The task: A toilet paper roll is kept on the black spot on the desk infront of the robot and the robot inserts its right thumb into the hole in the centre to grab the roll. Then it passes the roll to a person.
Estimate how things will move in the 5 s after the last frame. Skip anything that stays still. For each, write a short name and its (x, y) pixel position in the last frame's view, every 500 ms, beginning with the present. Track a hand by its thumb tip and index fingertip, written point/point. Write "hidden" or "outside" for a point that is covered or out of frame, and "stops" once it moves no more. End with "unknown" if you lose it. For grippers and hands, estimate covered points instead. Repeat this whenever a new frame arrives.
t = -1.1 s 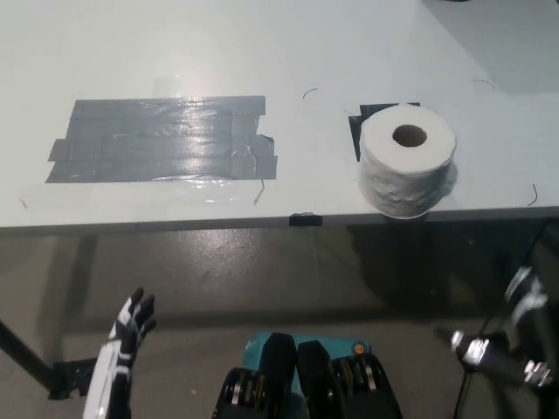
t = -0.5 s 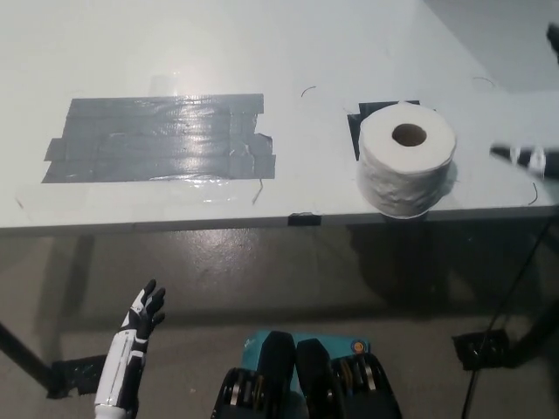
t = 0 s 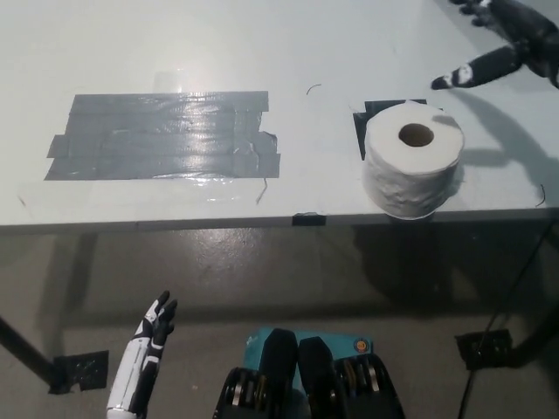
white toilet paper roll: (411, 160) (411, 160) (411, 160) (411, 160) (411, 160) (411, 160) (411, 160) (411, 160) (411, 146) (429, 117) (442, 71)
left robot hand: (171, 326)/(167, 292) (190, 323)/(186, 289) (195, 323)/(191, 288) (196, 321)/(192, 285) (197, 319)/(193, 283) (198, 320)/(194, 283) (200, 320)/(195, 282) (203, 319)/(197, 280) (204, 309)/(200, 271) (209, 296)/(203, 259) (212, 273)/(206, 238)
right robot hand: (431, 85)/(447, 0) (411, 107)/(401, 38) (412, 122)/(396, 57) (414, 135)/(396, 75) (411, 141)/(394, 84) (405, 140)/(391, 83) (410, 146)/(396, 100) (407, 145)/(399, 104) (424, 130)/(431, 93) (445, 120)/(451, 91) (453, 88)/(460, 60)

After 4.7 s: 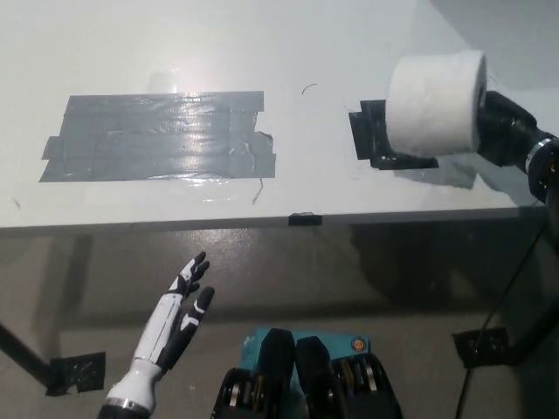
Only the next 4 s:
white toilet paper roll: (435, 104) (446, 50) (400, 24) (361, 10) (343, 38) (317, 47) hidden hidden hidden
left robot hand: (211, 287)/(204, 252) (212, 264)/(208, 229) (213, 259)/(209, 222) (214, 256)/(210, 217) (217, 258)/(214, 218) (221, 263)/(218, 223) (224, 267)/(220, 228) (225, 272)/(220, 234) (215, 292)/(211, 258)
right robot hand: (449, 114)/(454, 88) (456, 70)/(465, 41) (416, 36)/(425, 18) (380, 12)/(390, 0) (359, 29)/(376, 0) (337, 40)/(365, 1) outside (425, 49)/(479, 3) (391, 297)/(420, 197)
human hand: outside outside outside (266, 54)/(292, 130) (293, 8)/(293, 82) (279, 5)/(269, 94) outside outside outside

